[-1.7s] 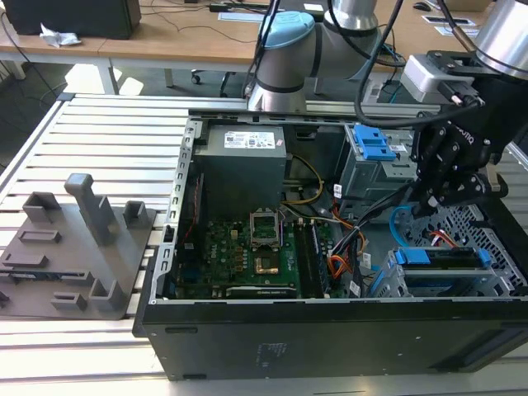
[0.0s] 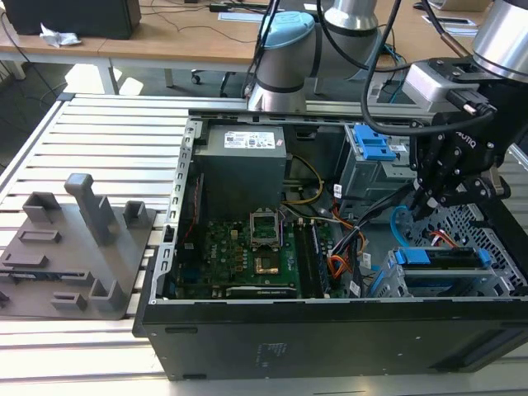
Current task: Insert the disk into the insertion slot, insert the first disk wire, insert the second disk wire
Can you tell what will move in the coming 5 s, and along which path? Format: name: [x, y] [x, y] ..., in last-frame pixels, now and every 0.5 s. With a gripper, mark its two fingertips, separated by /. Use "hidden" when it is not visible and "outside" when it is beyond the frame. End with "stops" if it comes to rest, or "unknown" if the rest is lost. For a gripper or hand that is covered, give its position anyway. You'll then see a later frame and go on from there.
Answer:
blue SATA cable: [399, 224] [404, 229] [409, 234] [413, 240] [414, 238] [414, 237] [416, 235] [417, 235] [418, 234] stops
gripper: [418, 208]/[421, 211] [422, 215]/[425, 219] [433, 236]/[436, 240] [441, 252]/[445, 257] [441, 251]/[444, 256] [440, 245]/[443, 250] [440, 246]/[443, 251] [441, 246]/[443, 251] [441, 245]/[443, 250] [442, 240]/[445, 245] [445, 241]/[447, 245]

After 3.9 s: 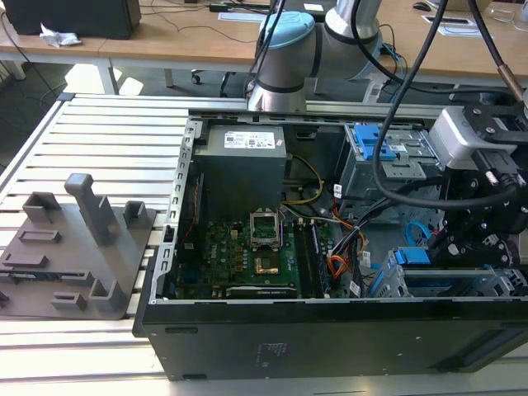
gripper: [441, 246]/[443, 251] [442, 241]/[444, 246] [444, 240]/[446, 245] [447, 241]/[449, 246] [448, 238]/[450, 243] [449, 240]/[452, 244] [452, 240]/[454, 245] stops

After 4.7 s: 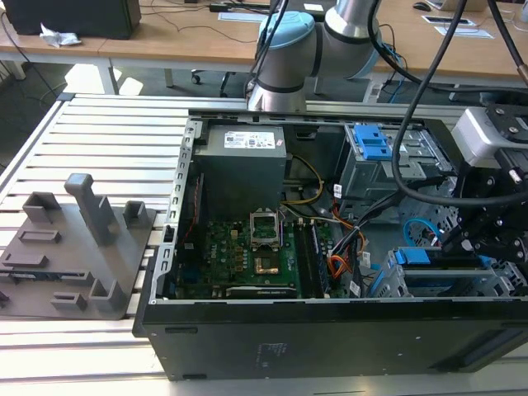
gripper: [453, 242]/[455, 247] [454, 242]/[456, 246] [455, 241]/[456, 245] [456, 241]/[457, 245] [452, 241]/[453, 245] [451, 241]/[452, 245] [451, 241]/[452, 245] [450, 237]/[453, 247] [448, 235]/[452, 245] [445, 235]/[450, 246] [443, 236]/[449, 247]

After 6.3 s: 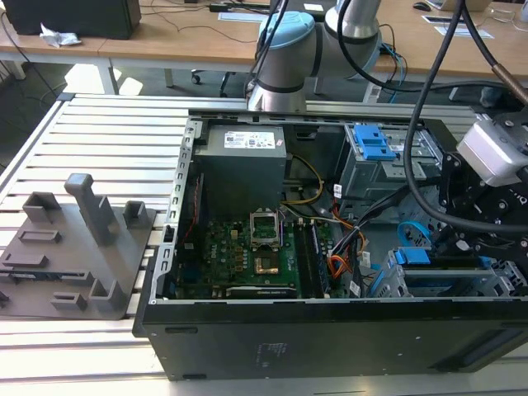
gripper: [443, 240]/[447, 245] [448, 251]/[452, 256] [449, 252]/[452, 257] [451, 252]/[454, 257] [452, 251]/[455, 256] [452, 248]/[455, 253] [450, 243]/[452, 248] [450, 244]/[452, 249] [451, 244]/[453, 249] stops

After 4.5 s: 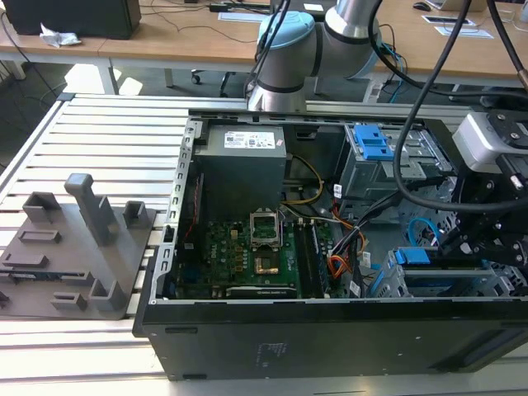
gripper: [452, 243]/[454, 248] [454, 242]/[456, 247] [453, 241]/[455, 246] [455, 241]/[457, 245] [455, 242]/[457, 246] [454, 242]/[456, 247] [454, 243]/[456, 248] [453, 244]/[455, 249] [453, 245]/[455, 249] [452, 241]/[457, 252] [461, 234]/[462, 236]

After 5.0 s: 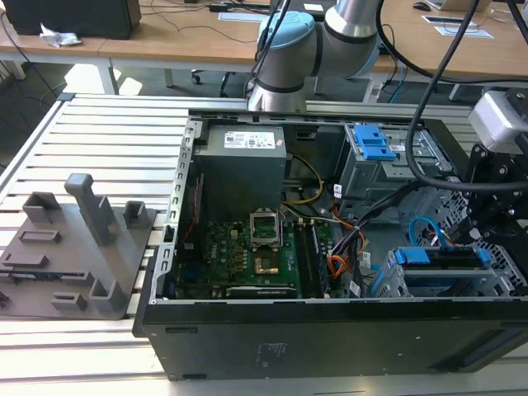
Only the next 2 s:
gripper: [461, 234]/[462, 236] [459, 234]/[459, 234] [466, 224]/[466, 225] [445, 225]/[446, 225] [442, 225]/[443, 225]

